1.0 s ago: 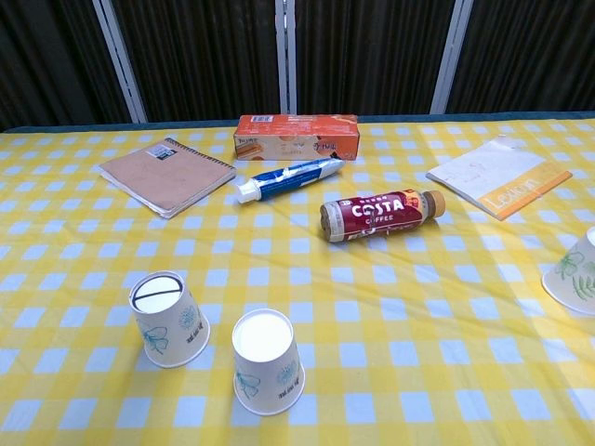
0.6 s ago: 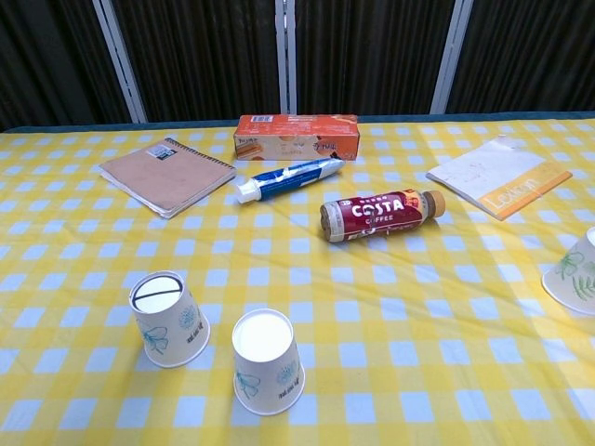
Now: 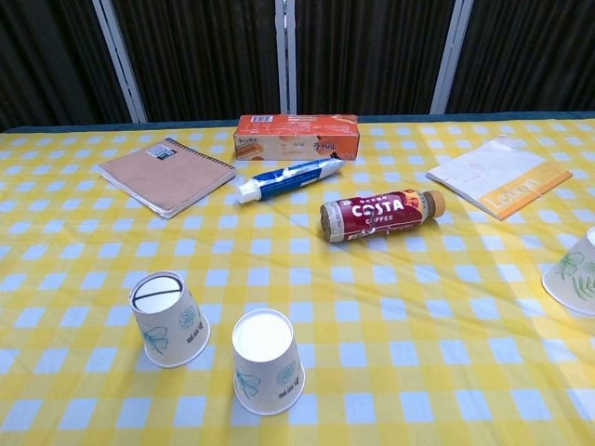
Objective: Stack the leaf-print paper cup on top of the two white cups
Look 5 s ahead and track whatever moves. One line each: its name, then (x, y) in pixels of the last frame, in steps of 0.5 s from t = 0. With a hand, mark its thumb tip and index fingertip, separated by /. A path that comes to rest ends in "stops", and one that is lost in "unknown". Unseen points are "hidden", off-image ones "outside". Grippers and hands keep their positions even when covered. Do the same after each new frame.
white paper cup with black line on its base: (168, 319) (168, 319) (168, 319) (164, 322) (163, 331) (182, 351) (193, 354) stops
left robot hand: outside (29, 275)/(119, 190) (99, 300)/(180, 233) (130, 326)/(184, 285) (133, 341)/(184, 304) (149, 363)/(209, 315) (148, 368)/(242, 271) (44, 305)/(127, 184) outside outside outside

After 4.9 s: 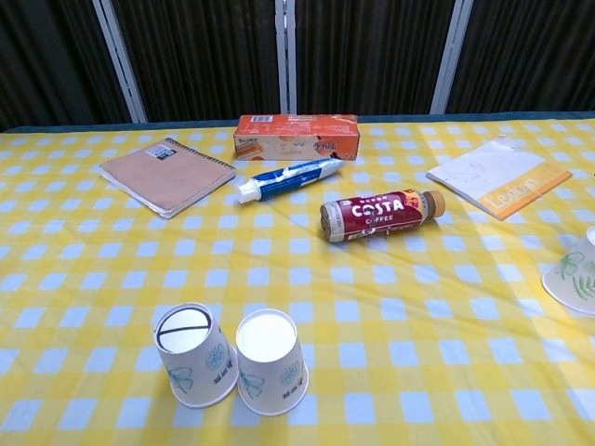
leaf-print paper cup: (586, 270) (567, 258) (504, 232) (350, 218) (240, 214) (219, 211) (211, 272) (219, 285) (231, 296) (226, 301) (223, 301)
right robot hand: outside (592, 254)/(588, 217) (550, 223)/(527, 188) (397, 201)/(371, 165) (291, 193)/(265, 151) (275, 194)/(249, 146) (270, 255)/(239, 202) (272, 271)/(243, 220) (283, 282)/(252, 233) (284, 289)/(243, 233) (307, 264)/(257, 199)

